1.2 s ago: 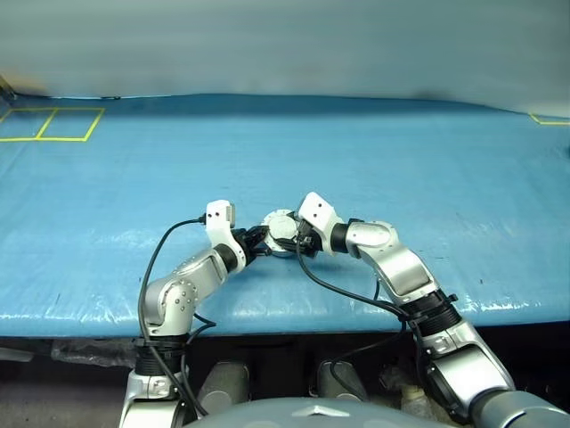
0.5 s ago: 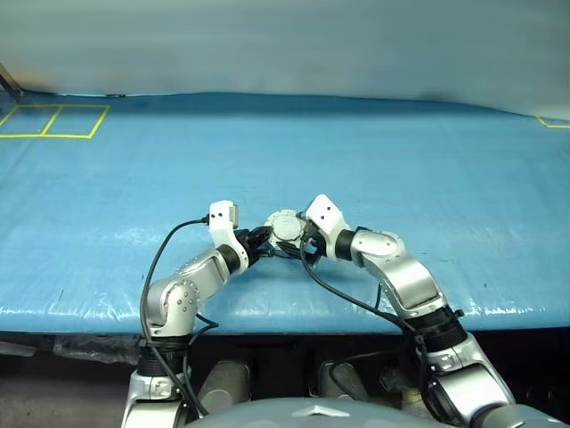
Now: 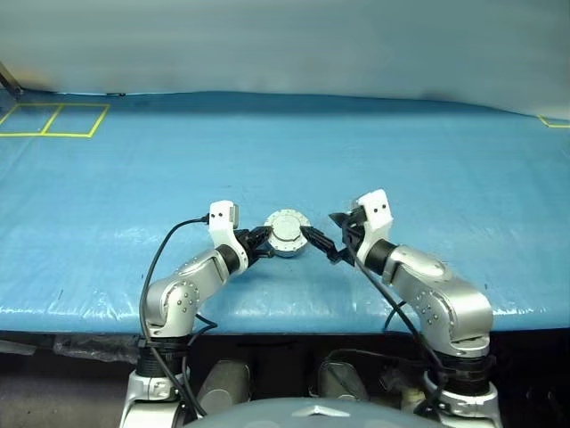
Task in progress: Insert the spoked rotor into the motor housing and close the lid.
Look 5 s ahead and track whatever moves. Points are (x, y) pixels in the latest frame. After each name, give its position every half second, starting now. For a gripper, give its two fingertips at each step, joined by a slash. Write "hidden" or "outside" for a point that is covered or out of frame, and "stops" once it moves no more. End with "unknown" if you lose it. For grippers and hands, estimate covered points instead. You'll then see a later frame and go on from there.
round silver lid: (288, 229) (288, 229) (287, 229) (285, 228) (282, 231) (278, 230) (279, 218) (269, 199) (244, 209) (251, 212) (254, 210)
round metal motor housing: (288, 235) (288, 235) (287, 235) (285, 233) (282, 236) (278, 235) (280, 224) (269, 203) (245, 213) (252, 217) (255, 215)
left gripper: (272, 227)/(270, 243) (272, 226)/(270, 243) (272, 226)/(270, 243) (269, 226)/(267, 242) (266, 226)/(265, 242) (255, 221)/(254, 236) (238, 210)/(235, 221) (246, 204)/(245, 229) (247, 193)/(247, 223) (250, 199)/(249, 225) (253, 197)/(252, 223)
right gripper: (300, 227)/(329, 215) (317, 223)/(315, 214) (305, 229)/(301, 217) (299, 240)/(296, 226) (294, 251)/(291, 239) (289, 252)/(286, 241) (294, 239)/(292, 225) (286, 222)/(284, 208) (265, 231)/(262, 217) (271, 235)/(268, 221) (273, 235)/(271, 220)

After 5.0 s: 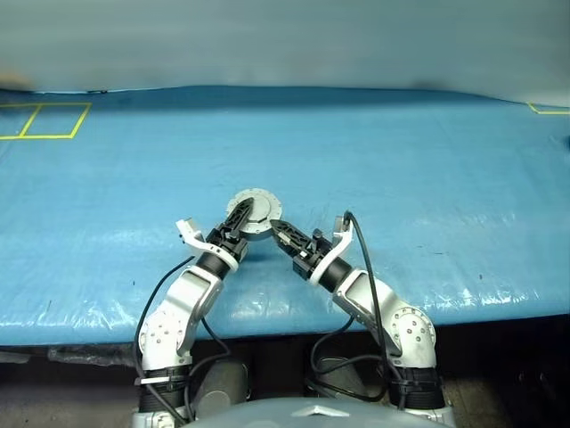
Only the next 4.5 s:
round silver lid: (254, 210) (227, 202) (231, 166) (228, 171) (219, 179) (219, 183) (222, 181) stops
round metal motor housing: (255, 215) (228, 208) (232, 170) (228, 175) (220, 184) (219, 187) (223, 185) stops
left gripper: (253, 197)/(252, 223) (224, 190)/(225, 213) (229, 154)/(229, 175) (228, 158)/(226, 180) (220, 182)/(217, 200) (214, 213)/(218, 224) (207, 217)/(228, 230) (201, 220)/(236, 235) (201, 217)/(236, 232) (202, 214)/(237, 228)
right gripper: (273, 235)/(271, 220) (292, 222)/(318, 226) (284, 239)/(316, 231) (282, 242)/(315, 232) (280, 245)/(313, 236) (285, 247)/(318, 237) (297, 246)/(332, 235) (307, 244)/(345, 233) (307, 241)/(344, 230) (306, 239)/(342, 228)

